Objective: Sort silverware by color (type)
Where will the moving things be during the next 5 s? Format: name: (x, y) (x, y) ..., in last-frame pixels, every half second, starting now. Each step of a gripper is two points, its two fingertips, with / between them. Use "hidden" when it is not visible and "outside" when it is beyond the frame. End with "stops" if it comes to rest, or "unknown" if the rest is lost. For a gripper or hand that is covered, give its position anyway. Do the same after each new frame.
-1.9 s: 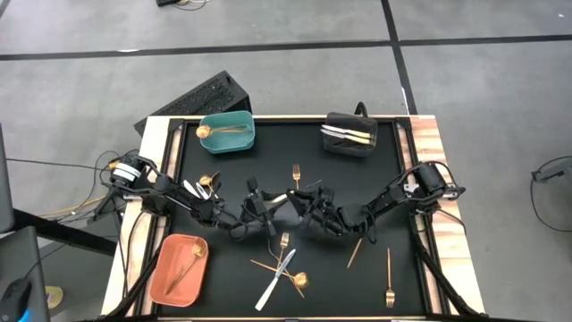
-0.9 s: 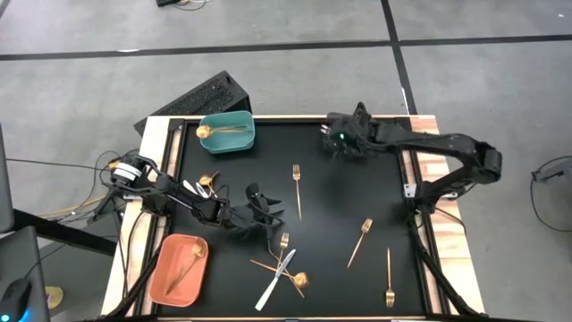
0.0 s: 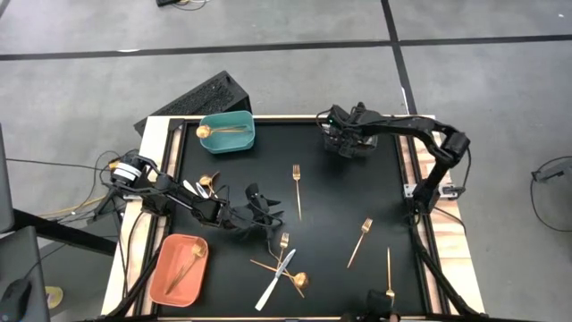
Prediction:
gold spoon: (284, 273) (284, 273) (284, 273) (284, 273) (284, 273) (284, 273) (284, 273) (284, 273) (285, 265) (290, 230) (287, 201)
gold fork: (284, 268) (284, 268) (284, 268) (284, 268) (284, 268) (284, 268) (284, 268) (284, 268) (286, 266) (294, 254) (291, 248)
left gripper: (282, 201)/(284, 212) (277, 200)/(280, 211) (263, 194)/(264, 205) (249, 188)/(248, 199) (236, 197)/(235, 207) (239, 213)/(236, 223) (250, 231)/(246, 243) (250, 265)/(244, 276) (268, 258)/(264, 267) (274, 232)/(274, 236) (274, 209)/(276, 212)
right gripper: (341, 138)/(341, 134) (338, 142)/(340, 131) (318, 166)/(320, 154) (299, 189)/(300, 177) (288, 201)/(291, 191) (289, 219)/(292, 210) (294, 246)/(295, 236) (296, 256)/(297, 246) (297, 256)/(299, 247) (292, 240)/(295, 231) (288, 218)/(294, 210)

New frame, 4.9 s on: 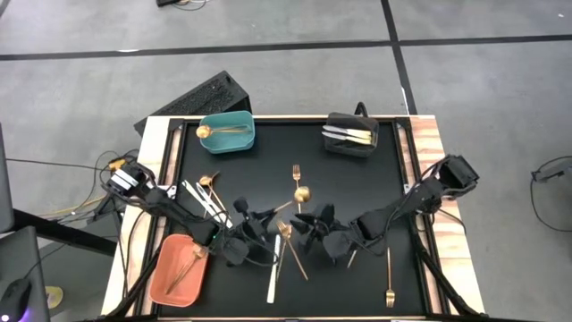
gold spoon: (288, 203) (285, 194) (290, 195) (296, 200) (299, 206) (301, 212) (299, 216) (296, 214) (284, 203) (277, 202) (278, 205)
left gripper: (274, 210)/(276, 213) (273, 204)/(275, 207) (279, 204)/(281, 207) (286, 208)/(287, 211) (288, 213)/(290, 220) (288, 219)/(291, 230) (288, 213)/(292, 226) (291, 206)/(294, 214) (283, 201)/(285, 205) stops
right gripper: (290, 222)/(294, 214) (282, 202)/(291, 194) (283, 204)/(291, 196) (286, 212)/(293, 204) (289, 214)/(295, 208) (292, 214)/(296, 211) (295, 218)/(298, 214) (296, 221)/(300, 214) (293, 227)/(301, 213) (287, 225)/(292, 212) (288, 219)/(290, 211)

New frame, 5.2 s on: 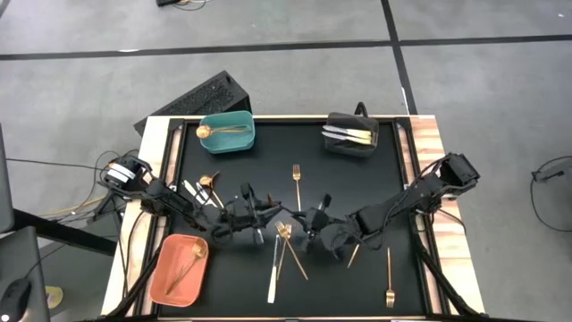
gold spoon: (279, 206) (280, 202) (281, 199) (280, 198) (263, 182) (227, 142) (223, 130) (221, 129) stops
left gripper: (281, 203)/(282, 207) (281, 201)/(283, 204) (282, 199)/(284, 202) (279, 197)/(280, 200) (257, 179)/(258, 182) (223, 141)/(223, 145) (221, 128)/(221, 132) (227, 142)/(226, 150) (233, 156)/(232, 167) (229, 183)/(226, 194) (223, 202)/(217, 212)
right gripper: (291, 216)/(293, 213) (293, 218)/(295, 214) (295, 220)/(297, 215) (296, 217)/(301, 211) (302, 208)/(308, 201) (306, 203)/(312, 195) (306, 201)/(312, 193) (304, 204)/(310, 196) (302, 207)/(308, 198) (294, 211)/(301, 203) (289, 216)/(296, 207)

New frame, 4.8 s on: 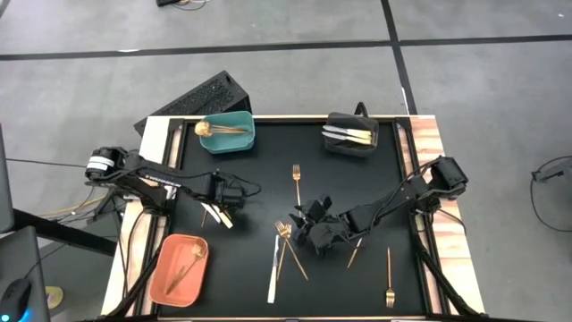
left gripper: (225, 201)/(221, 211) (219, 203)/(212, 213) (217, 202)/(210, 212) (217, 202)/(210, 212) (219, 205)/(212, 216) (220, 206)/(212, 216) (224, 205)/(215, 215) (228, 205)/(220, 215) (232, 205)/(226, 215) (238, 204)/(233, 215) (244, 211)/(239, 221)
right gripper: (289, 214)/(296, 206) (290, 218)/(296, 209) (291, 224)/(298, 216) (292, 223)/(298, 214) (291, 222)/(298, 214) (291, 221)/(297, 213) (291, 222)/(297, 213) (291, 227)/(296, 218) (291, 235)/(296, 226) (288, 242)/(294, 235) (286, 245)/(294, 240)

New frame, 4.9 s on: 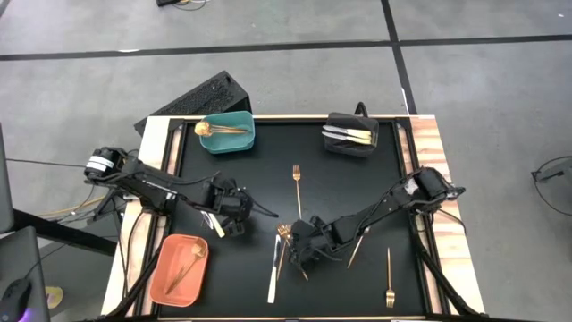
gold fork: (291, 248) (291, 248) (295, 245) (295, 239) (293, 236) (292, 232) (295, 210) (302, 172) stops
left gripper: (243, 208)/(238, 219) (248, 219)/(243, 230) (262, 226)/(257, 239) (274, 223)/(271, 236) (281, 226)/(277, 239) (281, 222)/(278, 238) (275, 209)/(276, 225) (267, 194)/(272, 208) (264, 197)/(270, 210) (253, 203)/(260, 215) (255, 203)/(261, 215)
right gripper: (286, 246)/(294, 241) (287, 242)/(291, 240) (287, 239)/(290, 236) (286, 235)/(289, 232) (284, 233)/(286, 230) (282, 229)/(286, 225) (287, 225)/(293, 215) (295, 224)/(304, 200) (292, 209)/(297, 192) (296, 177)/(301, 168) (296, 179)/(300, 173)

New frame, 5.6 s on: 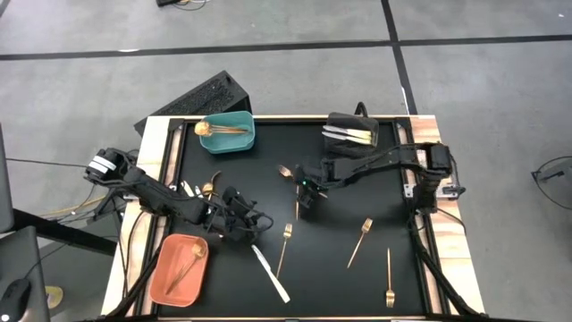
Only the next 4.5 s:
gold fork: (300, 181) (294, 195) (288, 210) (283, 213) (283, 216) (284, 213) (284, 213) (243, 222) (190, 232) (185, 265)
left gripper: (256, 202)/(264, 214) (268, 202)/(273, 214) (279, 201)/(282, 215) (277, 200)/(281, 215) (276, 197)/(278, 212) (278, 198)/(280, 212) (280, 203)/(281, 209) (241, 216)/(242, 218) (190, 229)/(194, 231) (187, 256)/(191, 257)
right gripper: (297, 181)/(299, 178) (291, 198)/(294, 195) (286, 215)/(288, 211) (280, 216)/(282, 212) (280, 216)/(282, 214) (280, 212)/(282, 209) (279, 214)/(282, 210) (280, 211)/(283, 207) (282, 207)/(285, 203) (282, 206)/(285, 201)

